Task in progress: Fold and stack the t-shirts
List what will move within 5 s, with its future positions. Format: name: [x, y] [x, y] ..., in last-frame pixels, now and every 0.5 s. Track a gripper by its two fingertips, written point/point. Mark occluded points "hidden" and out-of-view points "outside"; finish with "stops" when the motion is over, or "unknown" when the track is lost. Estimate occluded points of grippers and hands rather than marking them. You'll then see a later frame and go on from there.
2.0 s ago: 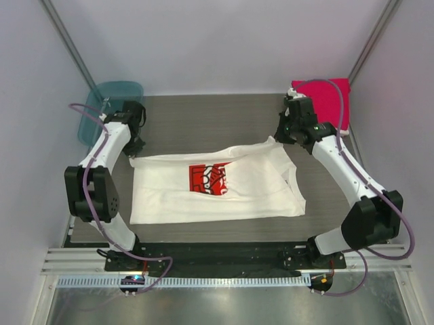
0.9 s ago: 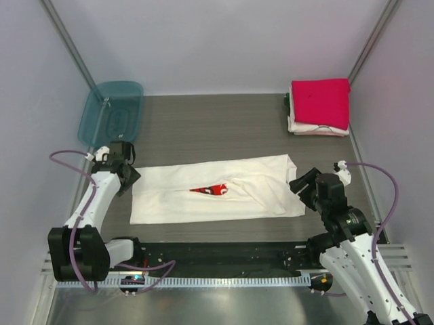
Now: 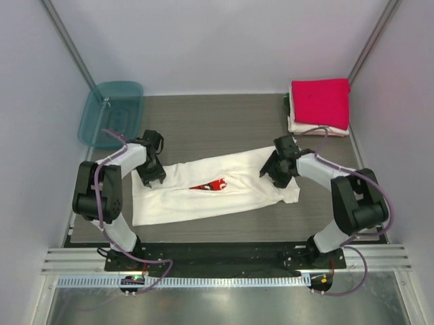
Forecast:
white t-shirt with red print: [216, 187] [218, 178] [223, 177] [224, 177] [224, 177] [224, 177] [224, 177] [224, 177] [224, 176] [223, 164] [222, 152]
robot's left gripper: [152, 187]/[161, 183] [185, 213]/[193, 206] [220, 229]/[229, 222] [205, 227]/[217, 221] [183, 234]/[194, 229] [182, 243]/[193, 239] [184, 244]/[195, 239] [190, 244]/[198, 240] [195, 243]/[195, 243] [190, 203]/[190, 203] [190, 166]/[190, 166]
robot's right gripper: [261, 176]/[274, 185] [233, 125]/[244, 132] [220, 115]/[229, 121] [226, 115]/[236, 122] [252, 161]/[265, 167] [251, 234]/[264, 238] [253, 241]/[261, 243] [252, 241]/[257, 243] [253, 241]/[254, 241] [250, 199]/[250, 199] [250, 167]/[250, 167]

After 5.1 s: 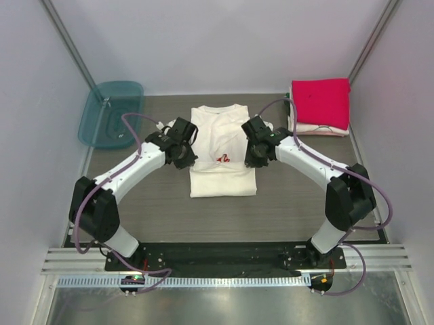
white t-shirt with red print: [222, 151] [222, 149] [222, 148] [222, 148] [222, 148] [222, 148] [222, 148] [224, 152] [228, 166] [230, 174] [229, 174]
robot's left gripper: [191, 164]/[191, 164] [193, 153]/[193, 153] [192, 146]/[193, 145] [177, 138]/[185, 134] [175, 184]/[187, 177] [182, 195]/[193, 189] [190, 192]/[194, 189] [194, 191]/[194, 191] [196, 201]/[196, 201] [195, 194]/[195, 194] [191, 168]/[191, 168]
robot's right gripper: [250, 166]/[250, 166] [249, 156]/[249, 157] [244, 144]/[251, 146] [251, 138]/[261, 141] [250, 187]/[261, 190] [251, 188]/[255, 189] [251, 188]/[253, 188] [252, 190]/[253, 190] [263, 198]/[264, 198] [274, 191]/[274, 191] [270, 170]/[270, 170]

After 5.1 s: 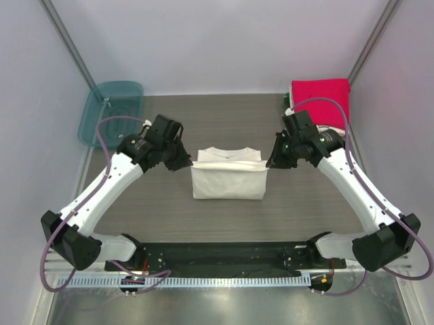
white t-shirt with red print: [229, 173] [228, 172] [228, 170] [228, 167] [229, 165] [229, 165] [228, 168] [221, 173] [216, 175] stops
robot's left gripper: [191, 163]/[191, 163] [193, 149]/[193, 149] [194, 143]/[194, 143] [199, 136]/[200, 136] [191, 138]/[199, 133] [206, 168]/[213, 164] [202, 181]/[208, 179] [194, 190]/[199, 189] [176, 175]/[187, 172] [141, 185]/[159, 182] [135, 185]/[154, 181]
robot's right gripper: [269, 165]/[269, 165] [266, 154]/[267, 154] [262, 147]/[262, 147] [261, 147]/[261, 147] [259, 139]/[273, 143] [228, 178]/[236, 180] [239, 191]/[245, 194] [252, 197]/[260, 199] [245, 179]/[265, 183] [244, 157]/[261, 163] [240, 153]/[249, 157]

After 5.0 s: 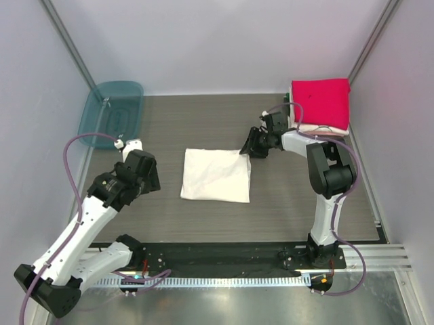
white t-shirt with red print: [216, 175] [218, 176] [248, 156] [284, 121] [295, 98] [304, 96] [312, 92] [317, 92] [320, 95] [319, 95] [319, 98]
robot's right gripper: [241, 154]/[248, 157] [244, 161]/[244, 161] [269, 128]/[270, 128] [291, 94]/[292, 94] [308, 68]/[309, 68] [317, 67]/[318, 67] [329, 63]/[330, 63] [339, 63]/[340, 63] [345, 69]/[346, 69] [343, 71]/[344, 71] [348, 72]/[368, 81]

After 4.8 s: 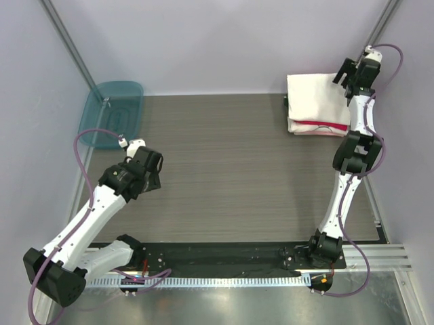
robot's left gripper: [135, 186]/[152, 182] [132, 185]/[149, 180] [125, 184]/[142, 178] [119, 179]/[144, 169] [131, 171]/[154, 165] [124, 169]/[145, 162] [130, 166]/[151, 162] [131, 161]/[152, 157] stops
robot's right gripper: [339, 76]/[357, 83] [361, 40]/[384, 53] [316, 92]/[338, 100] [274, 156]/[291, 159] [284, 172]/[303, 177] [294, 169]/[314, 181] [292, 164]/[313, 175] [305, 169]/[326, 181] [306, 171]/[329, 180] [301, 161]/[323, 168] [300, 158]/[322, 165]

